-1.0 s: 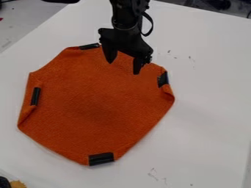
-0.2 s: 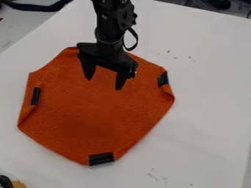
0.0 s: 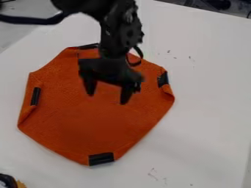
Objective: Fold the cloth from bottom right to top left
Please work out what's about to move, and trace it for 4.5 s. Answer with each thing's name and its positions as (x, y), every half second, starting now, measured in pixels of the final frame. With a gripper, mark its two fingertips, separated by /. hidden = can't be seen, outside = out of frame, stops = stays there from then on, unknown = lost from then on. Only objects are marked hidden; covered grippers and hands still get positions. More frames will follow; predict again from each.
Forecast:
orange cloth: (94, 102) (94, 102) (94, 102) (94, 101) (95, 101) (95, 101) (90, 95) (90, 88) (90, 85) (90, 82)
black robot gripper: (91, 95)/(123, 104) (101, 123)/(135, 130) (105, 139)/(140, 145) (109, 143)/(134, 148) (112, 148)/(129, 150) (115, 152)/(124, 153) (102, 124)/(109, 125) (96, 99)/(100, 101) (98, 93)/(102, 95) (90, 69)/(101, 76)

